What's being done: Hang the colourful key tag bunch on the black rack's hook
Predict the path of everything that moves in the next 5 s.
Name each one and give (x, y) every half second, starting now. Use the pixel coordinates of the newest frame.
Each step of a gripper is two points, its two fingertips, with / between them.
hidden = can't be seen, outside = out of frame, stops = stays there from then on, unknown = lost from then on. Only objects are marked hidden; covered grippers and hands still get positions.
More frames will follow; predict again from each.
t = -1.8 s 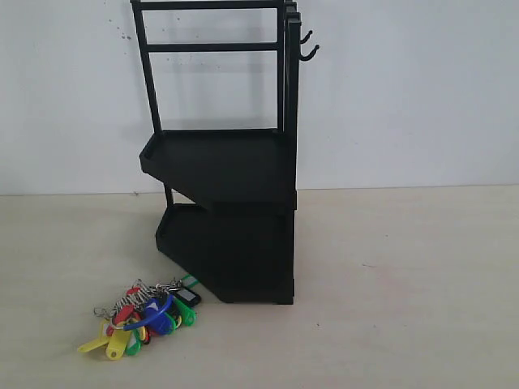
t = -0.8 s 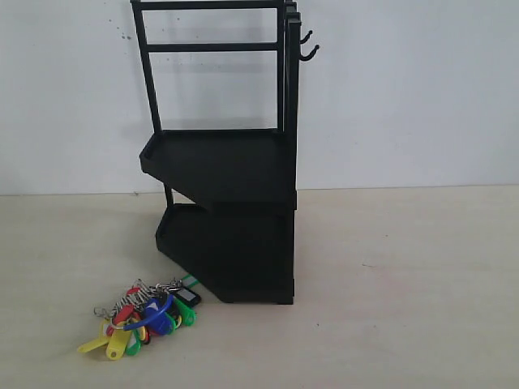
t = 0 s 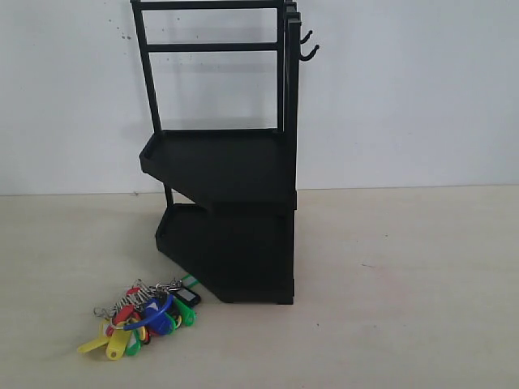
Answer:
robot's right gripper: outside outside (238, 249)/(238, 249) (164, 305)/(164, 305) (139, 321)/(140, 322) (133, 320)/(155, 349) (136, 296)/(156, 326) (139, 297)/(156, 326) (150, 302)/(168, 330) (146, 292)/(163, 319) (141, 303)/(156, 326)

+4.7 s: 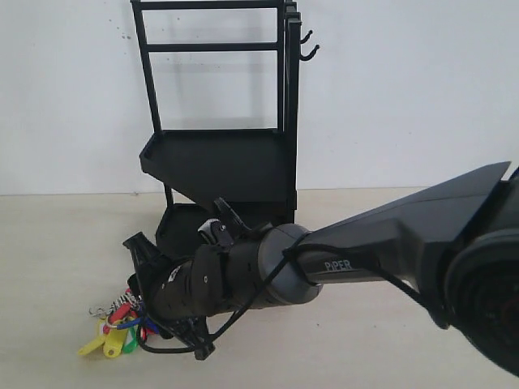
colourful key tag bunch: (140, 317) (137, 320) (136, 321) (126, 301) (104, 256) (96, 213) (149, 182) (283, 143) (442, 206) (442, 231) (438, 192)
robot's right gripper: (138, 291)/(156, 319) (150, 322)/(152, 325) (142, 311)/(145, 313) (130, 266)/(133, 266) (102, 224)/(106, 224) (95, 176)/(99, 176) (146, 130)/(151, 130) (298, 90)/(302, 90) (492, 148)/(496, 148) (471, 178)/(475, 177) (484, 131)/(488, 130)

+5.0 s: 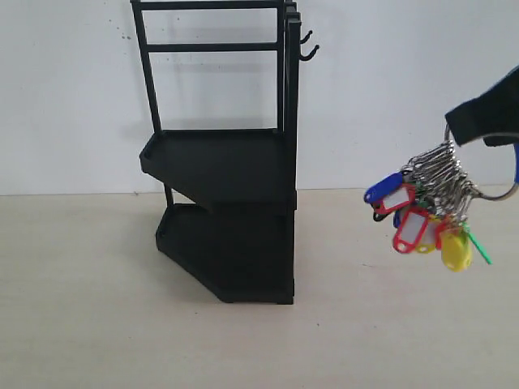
colourful key tag bunch: (438, 192) (433, 183) (427, 173) (428, 159) (408, 122) (383, 99) (335, 130) (325, 123) (328, 104) (303, 114) (306, 123)
robot's right gripper: (484, 131)/(488, 130) (417, 97)/(421, 97) (470, 92)/(473, 93) (462, 112)/(465, 112) (439, 70)/(442, 70) (415, 34)/(419, 33) (355, 89)/(358, 88) (334, 75)/(337, 74) (351, 62)/(354, 61) (323, 70)/(326, 69) (310, 76)/(342, 62)

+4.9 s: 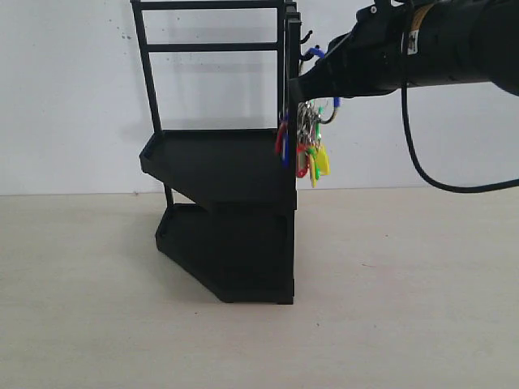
robot's right gripper: (319, 72)/(333, 66) (318, 50)/(369, 30) (390, 77)/(405, 70) (479, 64)/(480, 64) outside (507, 248)/(508, 248) (511, 266)/(511, 266) outside outside outside outside

